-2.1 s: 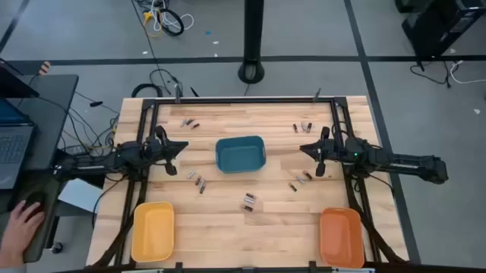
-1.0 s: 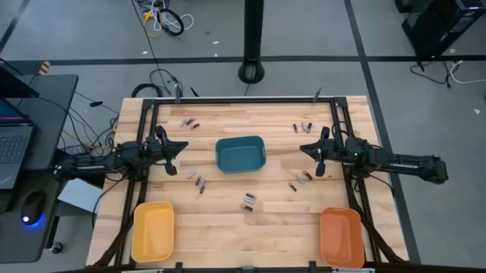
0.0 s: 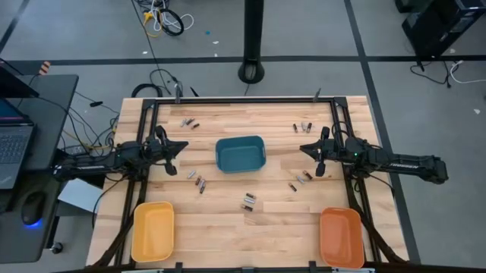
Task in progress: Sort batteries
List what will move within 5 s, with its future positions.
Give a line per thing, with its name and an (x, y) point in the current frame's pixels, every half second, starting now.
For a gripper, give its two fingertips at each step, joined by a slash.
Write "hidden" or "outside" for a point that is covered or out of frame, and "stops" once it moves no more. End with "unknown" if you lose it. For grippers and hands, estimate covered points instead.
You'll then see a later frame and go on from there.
robot's left gripper: (189, 143)/(189, 144) (186, 141)/(186, 142) (187, 145)/(187, 146) (199, 150)/(199, 151) (206, 165)/(206, 166) (195, 180)/(196, 180) (190, 178)/(191, 180) (185, 172)/(190, 178) (186, 172)/(190, 178) (187, 173)/(190, 178) (189, 175)/(189, 176)

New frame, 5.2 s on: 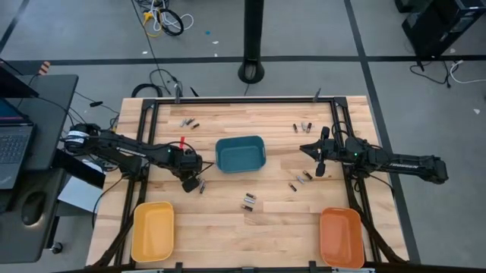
robot's left gripper: (189, 173)/(190, 174) (191, 162)/(192, 163) (210, 144)/(211, 145) (229, 146)/(229, 147) (236, 156)/(236, 157) (242, 158)/(242, 162) (254, 161)/(254, 161) (268, 166)/(267, 166) (257, 161)/(257, 162) (233, 154)/(233, 155) (228, 154)/(228, 154)
robot's right gripper: (299, 149)/(299, 146) (299, 149)/(299, 146) (299, 149)/(299, 146) (299, 149)/(299, 146) (299, 149)/(299, 146) (300, 146)/(300, 144) (303, 140)/(304, 138) (302, 142)/(302, 142) (301, 141)/(301, 141) (290, 146)/(290, 145) (298, 169)/(299, 166)

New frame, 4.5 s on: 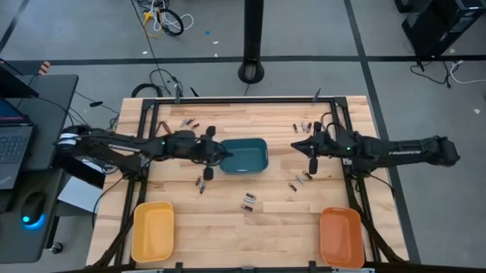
orange bin: (342, 237) (342, 237) (342, 237) (342, 237) (342, 237) (342, 237) (342, 237) (342, 237) (342, 237) (339, 232) (337, 228)
robot's right gripper: (290, 146)/(290, 145) (298, 169)/(299, 166) (308, 173)/(311, 168) (304, 176)/(307, 171) (305, 177)/(309, 170) (306, 177)/(309, 172) (308, 178)/(309, 176) (311, 193)/(311, 191) (338, 219)/(340, 217) (331, 211)/(332, 208) (326, 213)/(327, 210)

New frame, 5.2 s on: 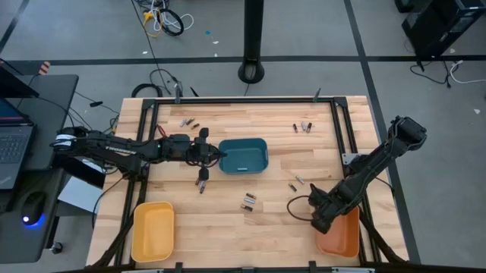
robot's left gripper: (227, 155)/(227, 155) (227, 155)/(227, 155) (227, 155)/(227, 156) (227, 155)/(227, 156) (227, 155)/(227, 155) (227, 157)/(227, 157) (224, 164)/(224, 165) (212, 172)/(212, 172) (208, 170)/(208, 170) (208, 167)/(208, 168) (216, 155)/(216, 156)
robot's right gripper: (324, 218)/(326, 215) (321, 230)/(323, 226) (313, 231)/(313, 231) (316, 235)/(316, 234) (321, 219)/(321, 219) (291, 189)/(291, 188) (281, 173)/(281, 173) (285, 156)/(285, 156) (283, 149)/(283, 148) (286, 146)/(286, 146) (286, 141)/(286, 141)

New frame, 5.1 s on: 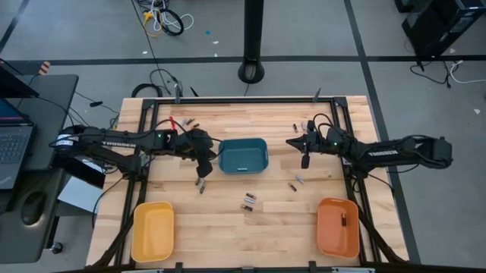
robot's left gripper: (216, 155)/(216, 155) (213, 161)/(213, 161) (209, 171)/(209, 171) (208, 172)/(208, 172) (208, 172)/(208, 173) (205, 173)/(205, 173) (203, 171)/(203, 171) (195, 173)/(195, 174) (194, 174)/(195, 174) (194, 171)/(195, 171) (191, 171)/(191, 172)
robot's right gripper: (285, 142)/(285, 141) (280, 143)/(280, 142) (277, 147)/(277, 146) (275, 148)/(275, 148) (287, 135)/(288, 134) (292, 127)/(292, 126) (289, 131)/(289, 131) stops

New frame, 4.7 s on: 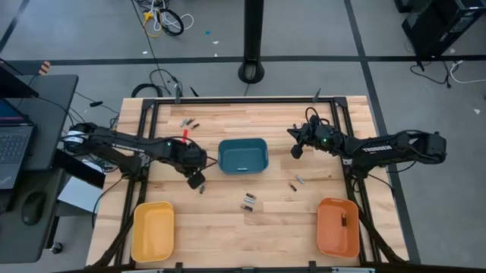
robot's left gripper: (194, 171)/(194, 171) (194, 170)/(194, 170) (196, 169)/(196, 170) (195, 174)/(196, 175) (197, 171)/(200, 176) (196, 170)/(202, 176) (194, 173)/(200, 180) (193, 174)/(200, 181) (193, 176)/(197, 181) (194, 177)/(194, 179) (193, 175)/(193, 176)

